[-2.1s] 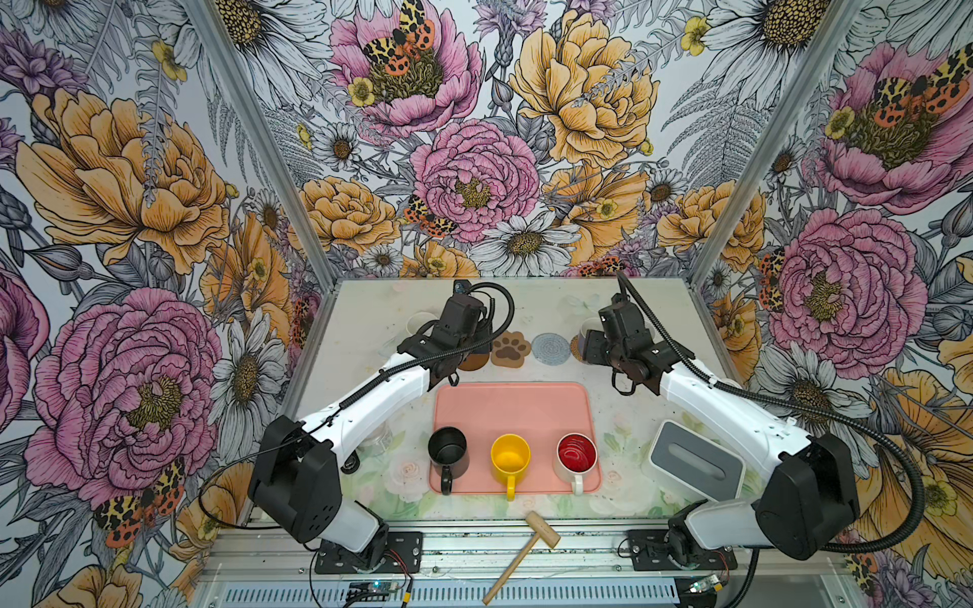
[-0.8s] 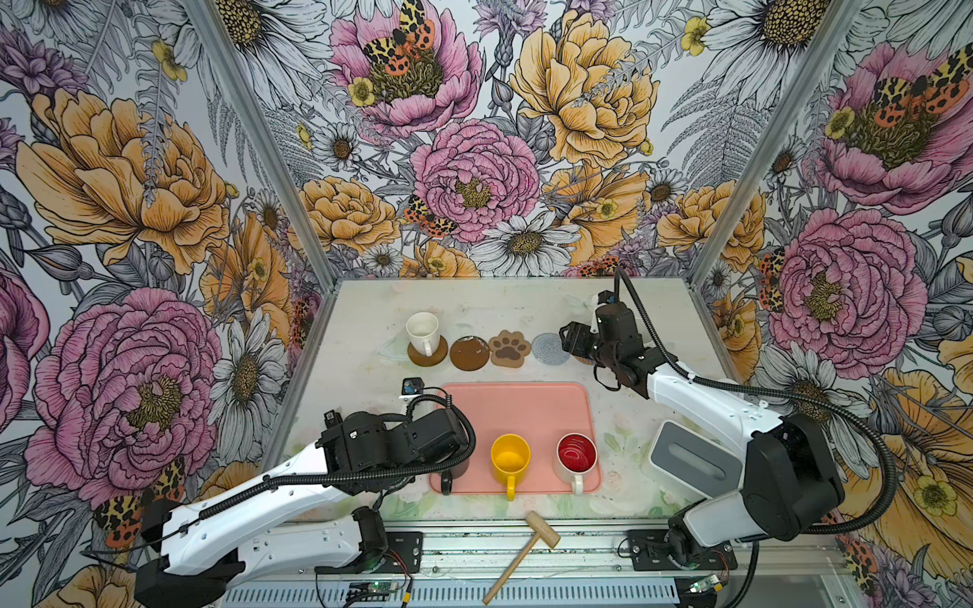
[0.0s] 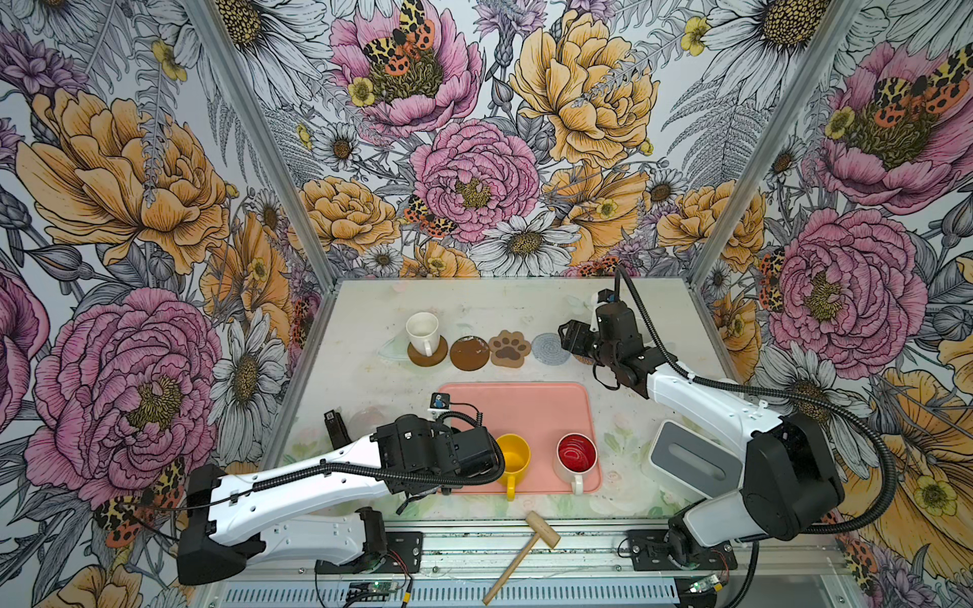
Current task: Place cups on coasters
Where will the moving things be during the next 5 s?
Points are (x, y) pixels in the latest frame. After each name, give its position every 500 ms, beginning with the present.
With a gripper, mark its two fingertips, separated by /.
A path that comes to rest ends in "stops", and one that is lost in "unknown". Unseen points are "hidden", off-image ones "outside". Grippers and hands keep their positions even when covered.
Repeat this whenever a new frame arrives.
left gripper: (455, 450)/(461, 476) (452, 454)/(462, 482) (445, 458)/(458, 479) (441, 461)/(453, 473) (442, 456)/(454, 464) (447, 446)/(458, 454) (451, 436)/(462, 444) (460, 384)/(470, 392) (462, 359)/(473, 364) (464, 347)/(474, 351) (464, 347)/(474, 351)
right gripper: (561, 347)/(567, 324) (564, 347)/(570, 324) (566, 347)/(572, 324) (567, 347)/(573, 324) (568, 347)/(574, 324) (569, 347)/(575, 325) (570, 348)/(576, 325) (572, 350)/(580, 327) (578, 351)/(586, 328) stops

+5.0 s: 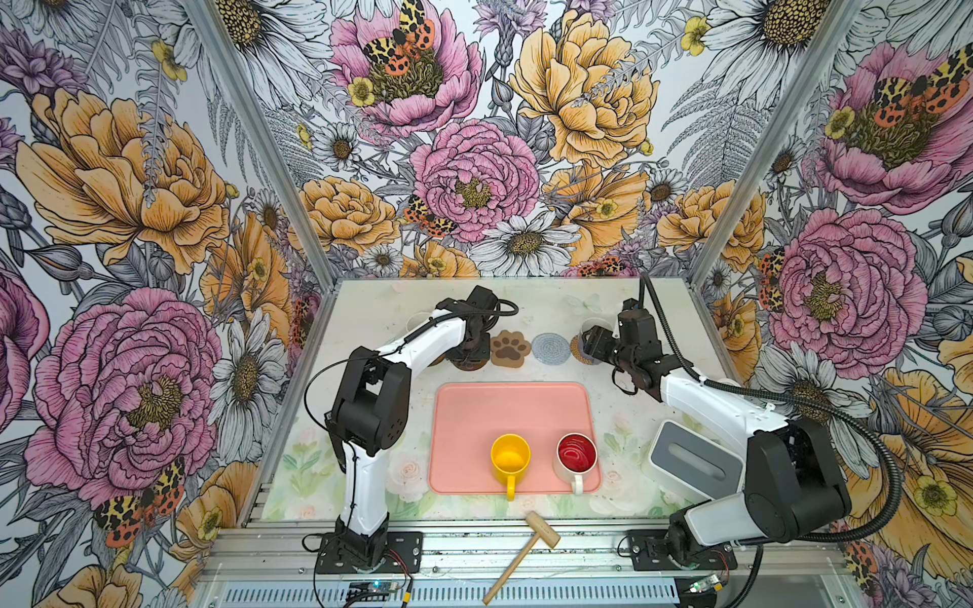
left gripper: (464, 347)/(474, 351) (464, 348)/(474, 353) (464, 348)/(474, 353) (462, 348)/(477, 354) (460, 348)/(479, 356) (459, 348)/(480, 357) (461, 343)/(483, 353) (465, 340)/(487, 352) (465, 347)/(486, 360) (462, 353)/(483, 366) (462, 354)/(484, 368)
right gripper: (584, 351)/(591, 328) (584, 351)/(592, 328) (585, 351)/(593, 328) (585, 351)/(593, 328) (586, 352)/(593, 328) (587, 353)/(594, 328) (588, 352)/(595, 328) (577, 372)/(580, 347) (560, 429)/(558, 402) (559, 478)/(563, 453) (571, 494)/(577, 471)

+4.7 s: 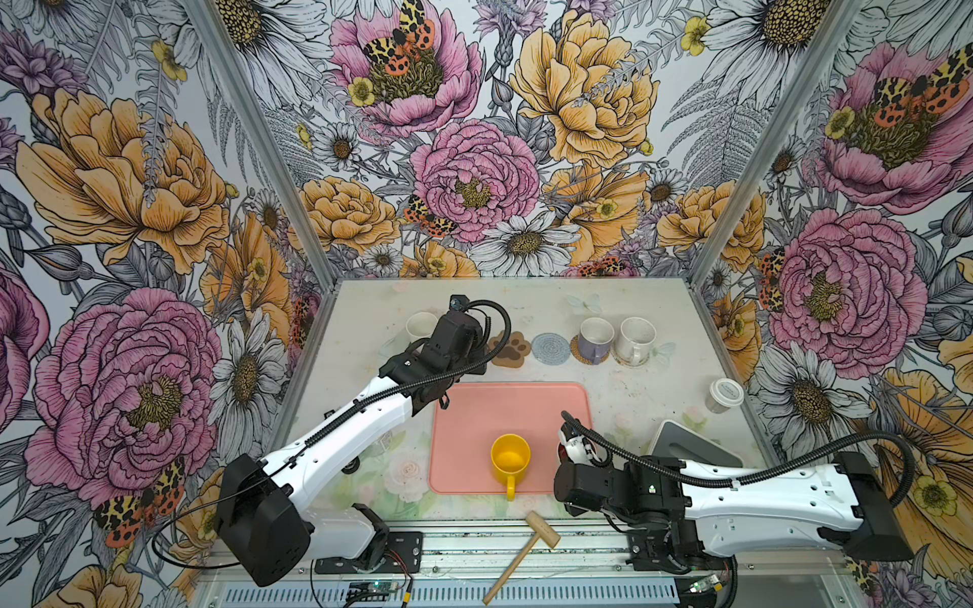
white mug with red interior: (576, 459) (576, 459) (576, 459) (576, 459) hidden hidden hidden hidden (563, 372) (556, 345) (556, 338)
right gripper: (559, 491)/(566, 467) (576, 494)/(582, 471) (573, 485)/(582, 464) (570, 478)/(582, 464) (570, 473)/(581, 465) (571, 470)/(582, 462) (569, 450)/(580, 442) (565, 419)/(575, 412) (559, 385)/(569, 378) (553, 357)/(563, 351) (553, 350)/(564, 344)

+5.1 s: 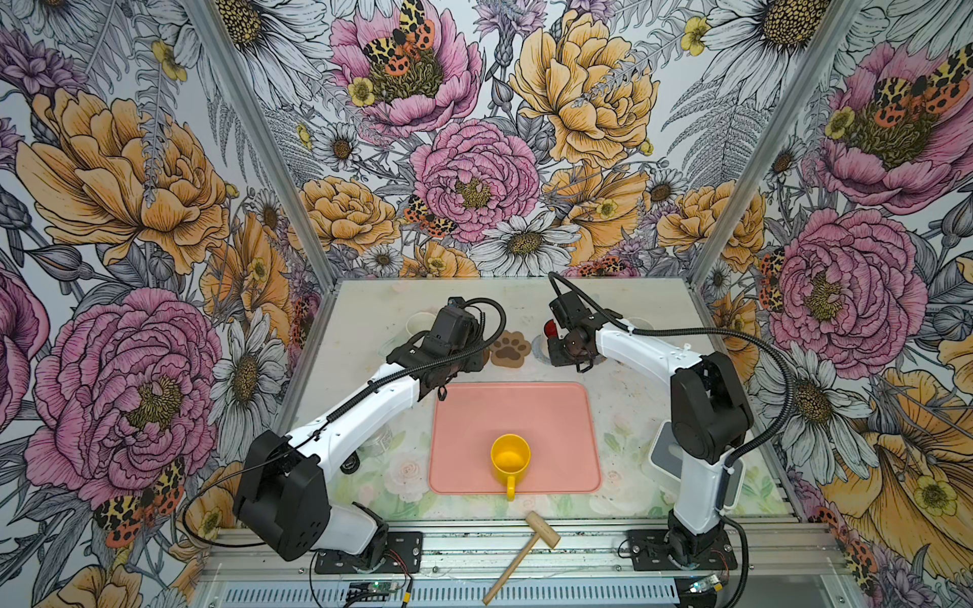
left gripper: (462, 350)/(483, 365) (462, 350)/(483, 365) (462, 350)/(483, 365) (462, 350)/(483, 365) (462, 350)/(483, 365) (462, 350)/(483, 365) (462, 351)/(483, 366) (473, 369)/(491, 386) (487, 406)/(501, 426) (501, 448)/(510, 472) (506, 467)/(514, 492)
right gripper: (553, 350)/(564, 344) (552, 351)/(562, 345) (550, 353)/(561, 347) (550, 353)/(561, 347) (549, 354)/(564, 345) (548, 355)/(564, 343) (548, 354)/(562, 337) (550, 344)/(558, 323) (555, 343)/(563, 318) stops

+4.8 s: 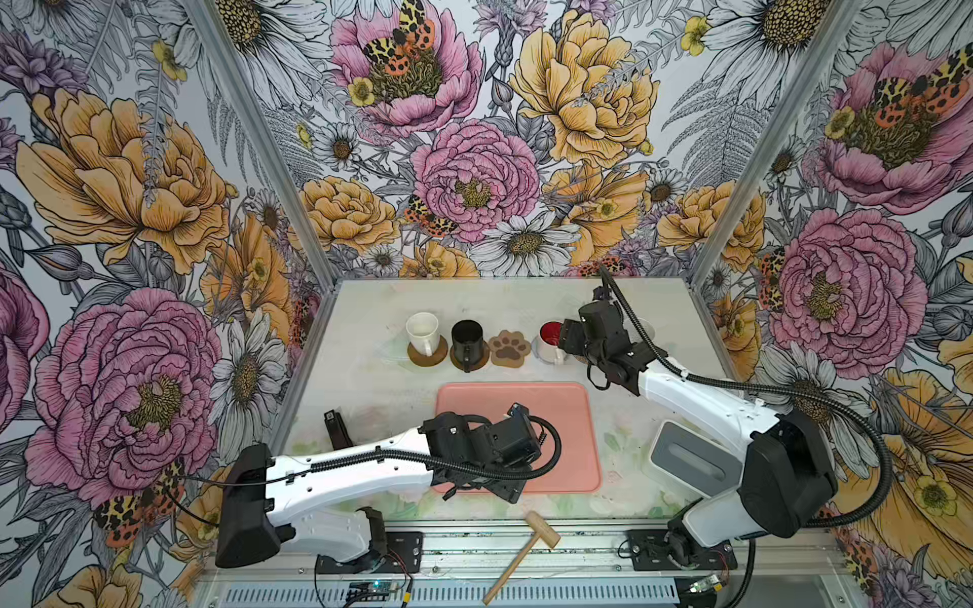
left gripper: (506, 467)/(514, 492) (505, 467)/(515, 490) (503, 467)/(517, 488) (504, 467)/(515, 483) (505, 469)/(514, 478) (505, 470)/(514, 477) (503, 455)/(513, 462) (503, 427)/(513, 435) (506, 391)/(517, 399) (508, 364)/(518, 370) (508, 351)/(518, 358)
right gripper: (559, 347)/(567, 322) (562, 348)/(569, 323) (564, 350)/(572, 324) (564, 350)/(572, 325) (563, 351)/(571, 326) (562, 351)/(569, 327) (562, 350)/(570, 326) (564, 350)/(572, 325) (568, 350)/(575, 325) (579, 351)/(586, 327) (587, 351)/(594, 327)

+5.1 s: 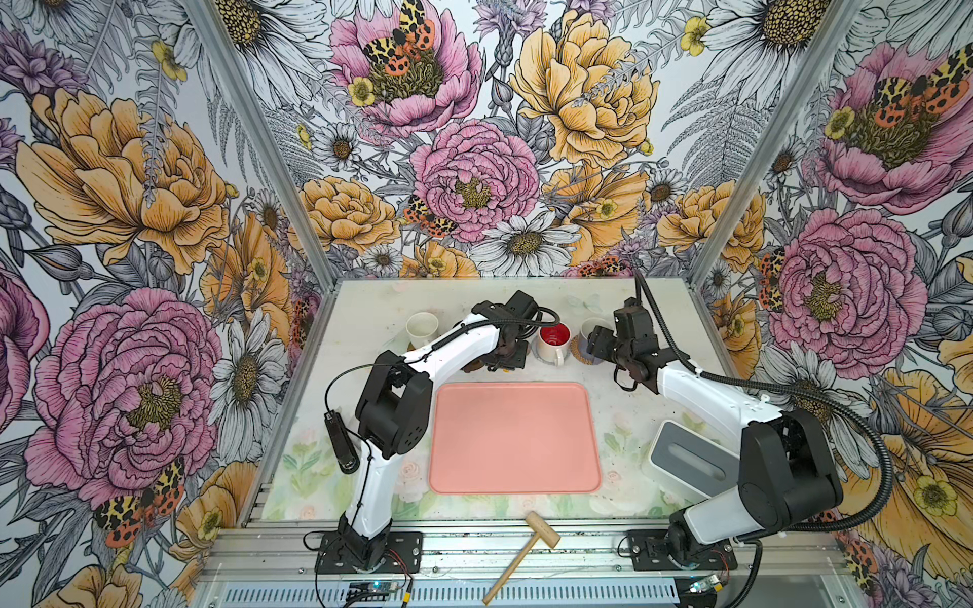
left gripper: (508, 350)/(518, 356) (505, 347)/(515, 353) (503, 345)/(514, 351) (503, 345)/(515, 352) (502, 344)/(517, 352) (502, 344)/(518, 353) (500, 344)/(520, 354) (503, 340)/(525, 353) (476, 339)/(498, 351) (449, 338)/(471, 350) (402, 347)/(431, 355)
right gripper: (588, 351)/(596, 327) (587, 350)/(594, 327) (587, 348)/(594, 326) (587, 348)/(594, 325) (587, 348)/(594, 325) (587, 348)/(594, 325) (588, 351)/(596, 327) (588, 353)/(596, 328) (597, 355)/(603, 330) (605, 358)/(610, 332) (617, 382)/(622, 355)

